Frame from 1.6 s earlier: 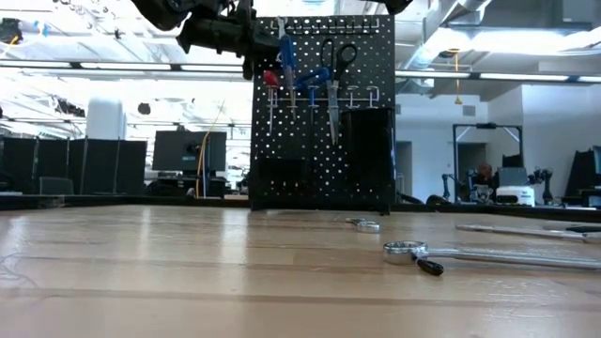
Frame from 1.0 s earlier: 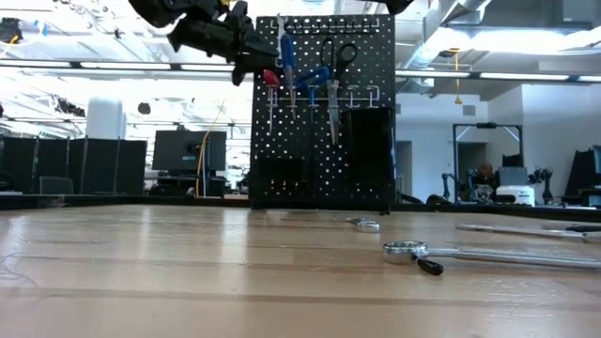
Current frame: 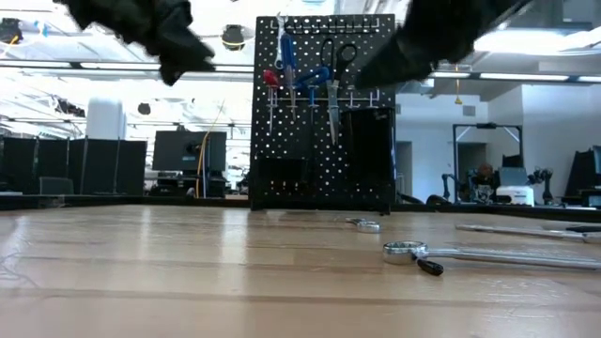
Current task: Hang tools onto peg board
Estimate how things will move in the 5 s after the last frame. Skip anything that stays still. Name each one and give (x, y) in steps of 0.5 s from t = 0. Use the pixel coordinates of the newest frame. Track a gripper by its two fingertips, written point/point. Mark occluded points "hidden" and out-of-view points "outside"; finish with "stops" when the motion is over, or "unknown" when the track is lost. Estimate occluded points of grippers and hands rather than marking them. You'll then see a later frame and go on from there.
medium silver combination wrench: (362, 224) (362, 224) (362, 224) (362, 224) (362, 224) (338, 189) (301, 134) (300, 155) (304, 222) (302, 222) (308, 222)
robot's left gripper: (212, 72)/(212, 61) (198, 92)/(194, 82) (232, 89)/(228, 81) (251, 100)/(248, 96) (250, 104)/(247, 101) (244, 119)/(241, 116) (242, 125)/(239, 121) (239, 180)/(234, 180) (253, 213)/(247, 217) (248, 219)/(242, 223) (247, 188)/(240, 190)
robot's right gripper: (355, 91)/(353, 98) (353, 108)/(352, 120) (343, 133)/(358, 146) (340, 215)/(376, 221) (348, 262)/(367, 259) (322, 197)/(323, 197) (285, 126)/(285, 126) (284, 143)/(284, 143) (304, 189)/(307, 190) (294, 259)/(297, 256) (293, 235)/(294, 235)

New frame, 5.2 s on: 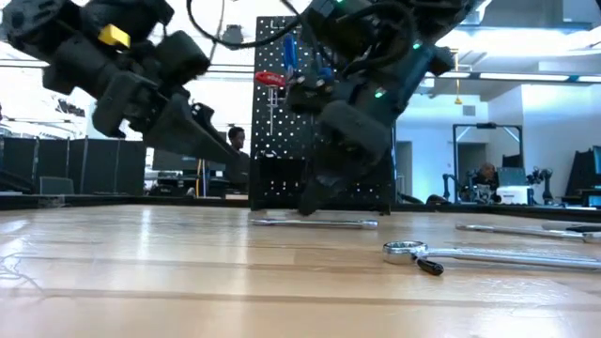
small silver wrench: hidden hidden hidden hidden hidden hidden hidden hidden hidden (279, 149) (274, 118)
robot's left gripper: (234, 159)/(228, 160) (225, 143)/(224, 145) (220, 152)/(219, 155) stops
robot's right gripper: (299, 211)/(299, 211) (269, 140)/(271, 141) (263, 133)/(271, 130) (263, 154)/(269, 151) (264, 153)/(265, 153) (256, 133)/(256, 133) (262, 135)/(268, 137) (260, 164)/(266, 164) (261, 161)/(263, 161) (252, 139)/(253, 139) (245, 104)/(246, 104)

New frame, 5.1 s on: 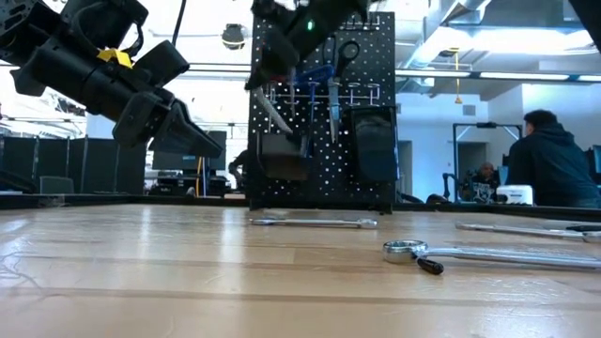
small silver wrench: (273, 110) (260, 45) (265, 43) (253, 10) (253, 10) (253, 11) (253, 12) (255, 13) (257, 14) (249, 16) (245, 6)
robot's left gripper: (220, 151)/(219, 155) (222, 141)/(221, 144) (223, 97)/(219, 95) (247, 56)/(237, 40) (264, 53)/(259, 37) (261, 37)/(258, 29) (284, 62)/(281, 54) (278, 65)/(276, 57) (274, 56)/(274, 55) (269, 49)/(268, 49) (268, 31)/(268, 31)
robot's right gripper: (243, 83)/(243, 83) (237, 8)/(237, 9) outside outside outside outside outside outside outside outside outside

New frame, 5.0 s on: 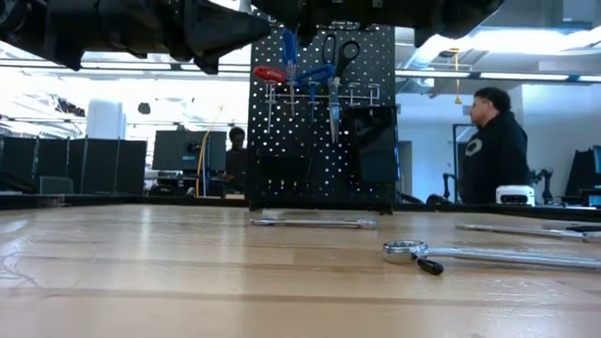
small silver wrench: (245, 6) hidden hidden (266, 20) (267, 16) hidden hidden hidden hidden hidden hidden
robot's left gripper: (268, 31)/(268, 31) (268, 34)/(268, 33) (264, 91)/(264, 89) (264, 93)/(264, 91) (263, 97)/(262, 95) (263, 96)/(263, 94) (255, 39)/(255, 36) outside outside outside outside
robot's right gripper: outside outside outside (258, 2)/(258, 4) outside/(258, 1) outside outside outside outside outside outside

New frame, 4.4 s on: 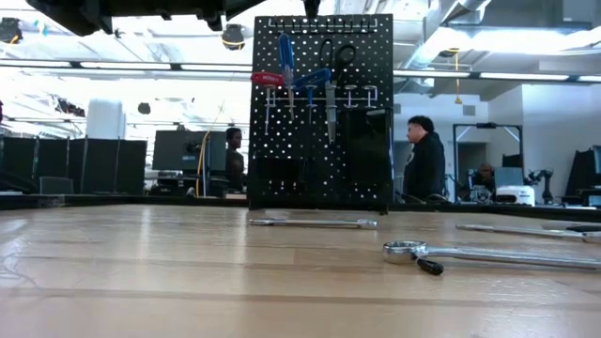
small silver wrench: hidden hidden hidden hidden hidden (285, 45) (285, 45) (284, 51) (282, 68) (280, 84) (280, 84)
robot's left gripper: outside outside (277, 7)/(278, 6) (280, 19)/(280, 19) (277, 27)/(278, 26) (289, 42)/(289, 42) (288, 48)/(289, 45) (280, 63)/(285, 53) (273, 73)/(280, 61) (270, 63)/(276, 51) (234, 39)/(236, 32)

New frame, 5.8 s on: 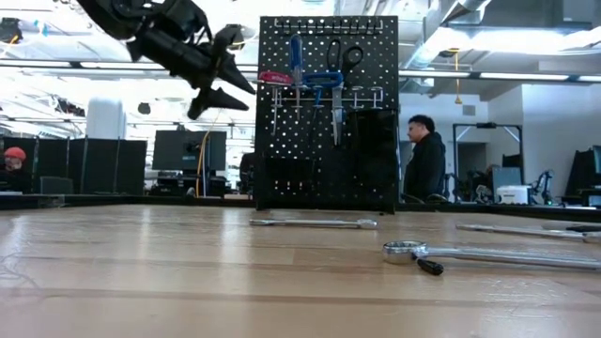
small silver wrench: (280, 84) (280, 84) (280, 84) (280, 85) (282, 119) (286, 160) hidden hidden hidden hidden (290, 126)
robot's left gripper: (248, 107)/(255, 94) (256, 93)/(262, 78) (257, 91)/(262, 77) (256, 93)/(262, 79) (264, 95)/(269, 80) (245, 99)/(248, 89) (205, 93)/(205, 90) (213, 108)/(213, 106) stops
robot's right gripper: outside outside outside outside outside outside (304, 78)/(303, 76) (294, 145)/(301, 131) (294, 162)/(297, 153) (296, 156)/(296, 153) (290, 93)/(291, 91)

